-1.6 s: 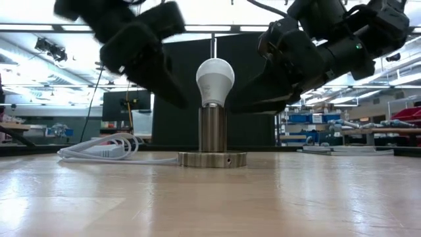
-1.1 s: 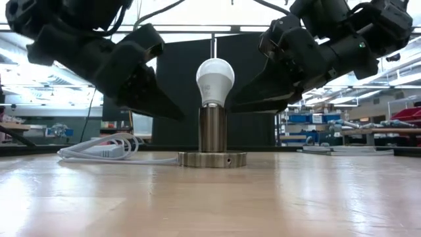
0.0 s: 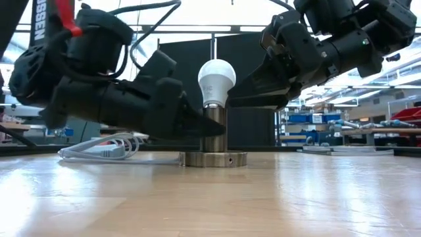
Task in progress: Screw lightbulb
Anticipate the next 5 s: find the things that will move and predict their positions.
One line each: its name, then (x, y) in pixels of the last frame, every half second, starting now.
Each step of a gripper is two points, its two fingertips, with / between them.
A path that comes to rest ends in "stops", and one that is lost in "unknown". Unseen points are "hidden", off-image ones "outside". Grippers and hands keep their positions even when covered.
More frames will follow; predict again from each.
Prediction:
robot's left gripper: (214, 129)/(226, 127) (227, 133)/(238, 135) (226, 137)/(235, 139) (225, 138)/(234, 141) (226, 139)/(234, 141) (226, 140)/(234, 142) (226, 140)/(235, 142) (226, 140)/(235, 142) (227, 141)/(235, 142) stops
robot's right gripper: (230, 94)/(231, 103) (230, 93)/(230, 102) (231, 97)/(231, 105) (242, 57)/(240, 70) (223, 39)/(224, 55) (213, 52)/(214, 68) (215, 44)/(215, 60) (208, 35)/(209, 49) (241, 51)/(240, 64) (254, 83)/(252, 96) (220, 88)/(220, 101)

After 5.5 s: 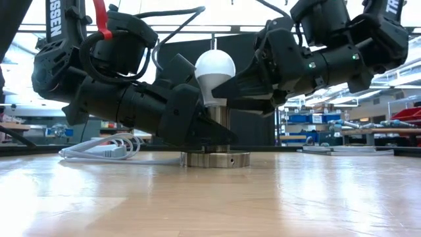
white light bulb: (215, 80) (216, 79) (218, 78) (220, 75) (220, 71) (216, 68) (207, 66) (261, 94) hidden hidden hidden
robot's left gripper: (229, 144)/(237, 145) (228, 144)/(236, 145) (229, 144)/(237, 145) (231, 146)/(238, 146) (237, 147)/(240, 146) (240, 148)/(240, 146) (240, 148)/(240, 146) (239, 149)/(241, 146) (223, 141)/(233, 137) (224, 138)/(233, 133) (218, 126)/(233, 127)
robot's right gripper: (214, 93)/(216, 103) (215, 93)/(215, 103) (219, 97)/(212, 106) (230, 104)/(216, 110) (246, 100)/(226, 105) (244, 75)/(219, 78) (232, 87)/(212, 88) (230, 102)/(216, 105) (264, 103)/(268, 113) (277, 93)/(281, 104) (292, 55)/(293, 71)

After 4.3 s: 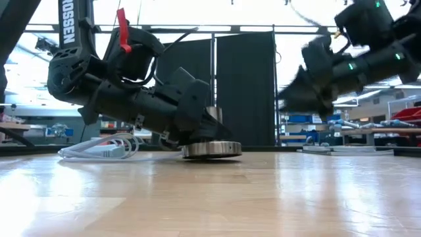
white light bulb: hidden hidden (343, 146) (302, 147) (254, 147) (242, 147) (242, 145) (237, 136) (241, 123) (255, 101) (254, 62)
robot's left gripper: (222, 140)/(232, 134) (221, 135)/(233, 134) (220, 94)/(235, 96) (241, 63)/(250, 36) (198, 162)/(213, 133) (207, 165)/(227, 138) (219, 168)/(242, 140) (226, 163)/(248, 133) (240, 140)/(259, 114) (256, 110)/(270, 88) (261, 69)/(274, 49)
robot's right gripper: (271, 103)/(276, 113) (287, 59)/(287, 75) (300, 37)/(299, 57) (356, 41)/(345, 71) (325, 142)/(321, 156) (281, 135)/(280, 150) (265, 133)/(266, 152) (255, 117)/(256, 139) (259, 119)/(257, 137) (264, 107)/(260, 125) (264, 54)/(259, 76)

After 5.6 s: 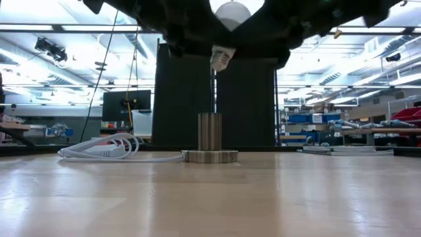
white light bulb: (228, 34) (214, 59) (207, 76) (211, 70) (214, 79) (212, 85) (211, 89) stops
robot's left gripper: (230, 56)/(239, 46) (219, 88)/(227, 84) (220, 92)/(228, 86) (226, 100)/(235, 94) (227, 100)/(236, 93) (226, 100)/(236, 94) (221, 108)/(231, 104) (214, 116)/(225, 113) (204, 119)/(215, 114) (189, 130)/(198, 127) (183, 126)/(190, 119)
robot's right gripper: (231, 38)/(231, 53) (220, 60)/(221, 73) (220, 68)/(221, 80) (220, 70)/(222, 82) (226, 79)/(227, 90) (226, 79)/(227, 90) (227, 79)/(228, 91) (231, 86)/(231, 96) (236, 95)/(237, 103) (240, 104)/(242, 111) (245, 97)/(246, 104)

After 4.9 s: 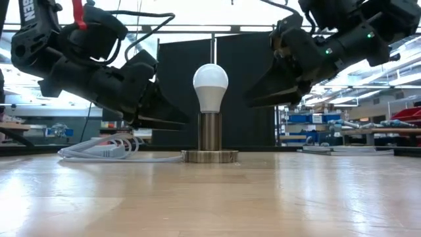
robot's left gripper: (182, 127)/(190, 119) (185, 133)/(195, 128) (203, 139)/(213, 137) (218, 137)/(230, 139) (221, 139)/(231, 142) (221, 142)/(229, 145) (222, 144)/(230, 146) (222, 144)/(230, 146) (221, 144)/(230, 146) (217, 138)/(226, 142) (206, 132)/(214, 134)
robot's right gripper: (244, 98)/(246, 105) (237, 90)/(240, 97) (236, 101)/(239, 106) (235, 100)/(239, 105) (236, 100)/(239, 105) (234, 87)/(236, 95) (231, 111)/(230, 115) (226, 101)/(224, 106) (226, 102)/(224, 108) stops

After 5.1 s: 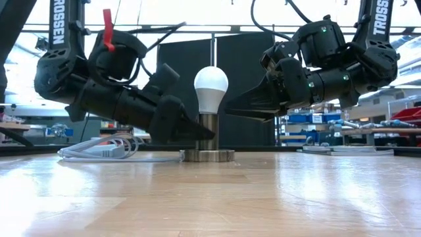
white light bulb: (210, 92) (212, 92) (213, 92) (210, 93) (209, 93) (207, 93) (209, 92) (217, 90) (228, 89) stops
metal lamp base with socket: (208, 142) (209, 142) (210, 142) (209, 142) (209, 142) (208, 142) (211, 142) (220, 142) (230, 142) stops
coiled white power cord: (105, 149) (106, 149) (106, 149) (106, 149) (106, 149) (106, 149) (108, 149) (111, 149) (115, 149) stops
robot's left gripper: (206, 132)/(214, 134) (210, 141)/(217, 144) (210, 142)/(217, 144) (210, 143)/(217, 146) (209, 144)/(216, 146) (207, 145)/(215, 146) (209, 146)/(216, 147) (222, 144)/(228, 145) (233, 142)/(240, 143) stops
robot's right gripper: (227, 105)/(225, 110) (227, 105)/(225, 110) (227, 104)/(225, 110) (217, 105)/(217, 110) (220, 101)/(221, 106) (219, 102)/(220, 107) (233, 97)/(235, 100) (249, 50)/(246, 57) (242, 55)/(237, 61) (240, 71)/(232, 69) (248, 71)/(238, 67)

